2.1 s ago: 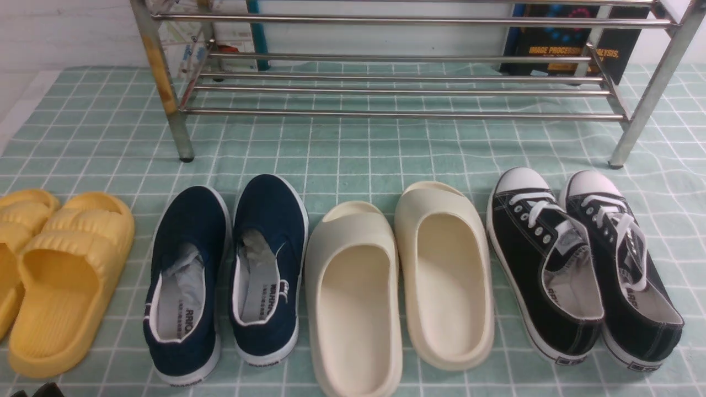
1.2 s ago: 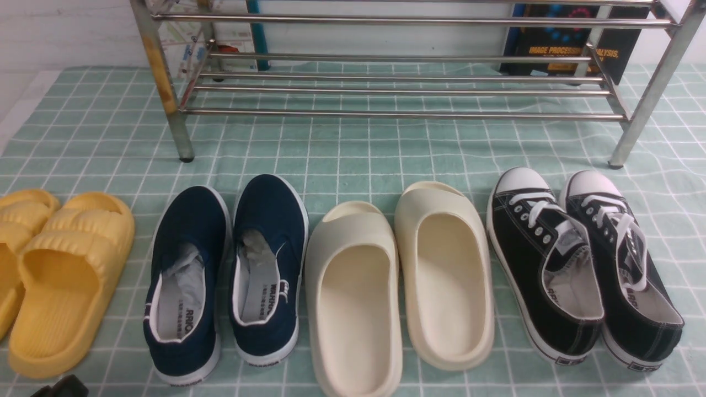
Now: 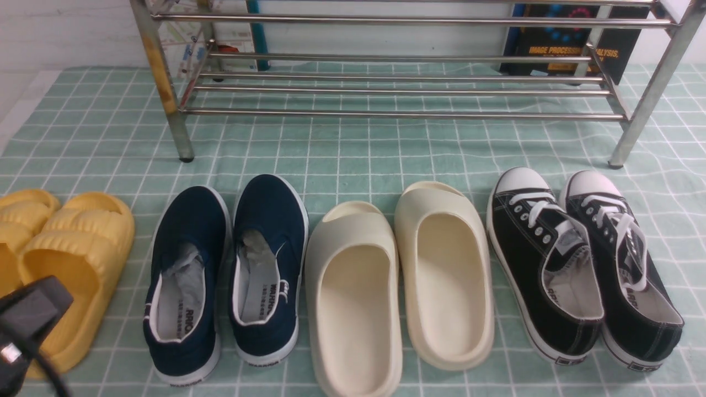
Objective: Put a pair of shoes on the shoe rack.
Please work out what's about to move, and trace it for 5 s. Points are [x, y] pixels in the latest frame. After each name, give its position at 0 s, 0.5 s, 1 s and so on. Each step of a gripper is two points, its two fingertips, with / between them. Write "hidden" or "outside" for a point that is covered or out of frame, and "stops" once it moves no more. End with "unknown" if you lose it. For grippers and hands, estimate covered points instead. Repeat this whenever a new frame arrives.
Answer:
navy slip-on shoe: [188, 283] [188, 283] [188, 283] [188, 283] [199, 171] [229, 115] [248, 86] [258, 84] [258, 89] stops
robot's left gripper: [34, 294]/[51, 286] [29, 278]/[35, 278] [120, 303]/[174, 298] [155, 318]/[162, 317] [159, 186]/[162, 185] [212, 122]/[215, 122] [238, 94]/[240, 94] [236, 85]/[247, 82] [215, 97]/[236, 95] [176, 23]/[178, 23] [245, 135]/[245, 135]

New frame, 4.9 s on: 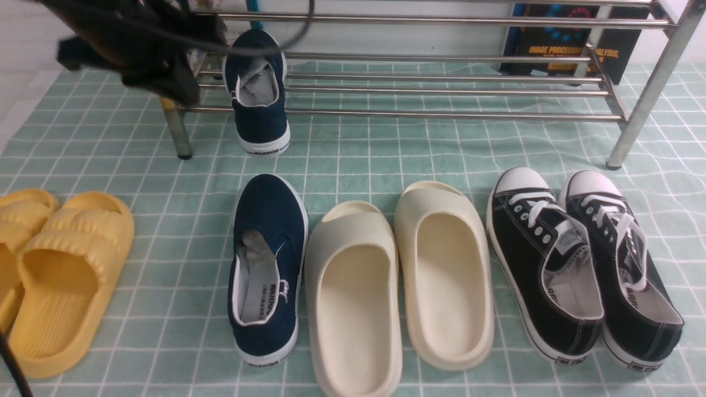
navy slip-on shoe: [257, 90] [257, 90] [253, 78] [249, 74] stops
navy slip-on shoe: [267, 269] [267, 269] [267, 269] [267, 269] [267, 269] [267, 269] [267, 269] [275, 248] [317, 124] [313, 94] [318, 90]
robot's left gripper: [206, 92]/[206, 92] [290, 150]/[290, 150] [263, 110]/[263, 110] [239, 101]/[243, 101] [184, 31]/[225, 28] [216, 282]/[243, 286] [223, 301]/[252, 299] [250, 284]/[250, 284] [288, 157]/[289, 157] [301, 119]/[301, 119] [295, 96]/[301, 96]

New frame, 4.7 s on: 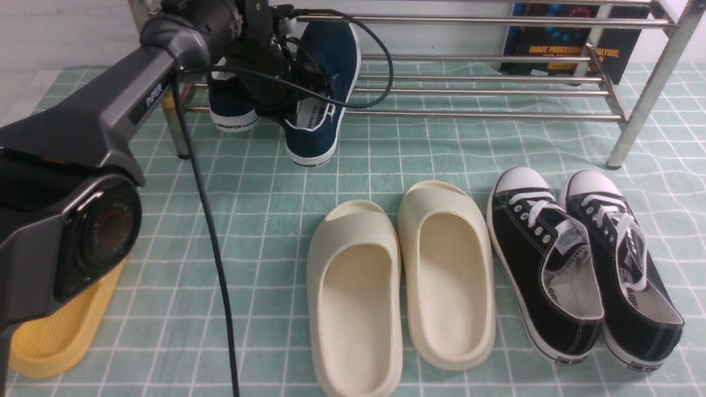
navy slip-on shoe: [321, 92] [317, 88] [313, 86] [313, 86] [315, 81] stops
robot's left gripper: [303, 117]/[303, 117] [290, 89]/[305, 87] [264, 51]/[284, 50] [280, 151]/[285, 150] [304, 123]/[308, 123] [284, 116]/[300, 114] outside outside outside outside outside

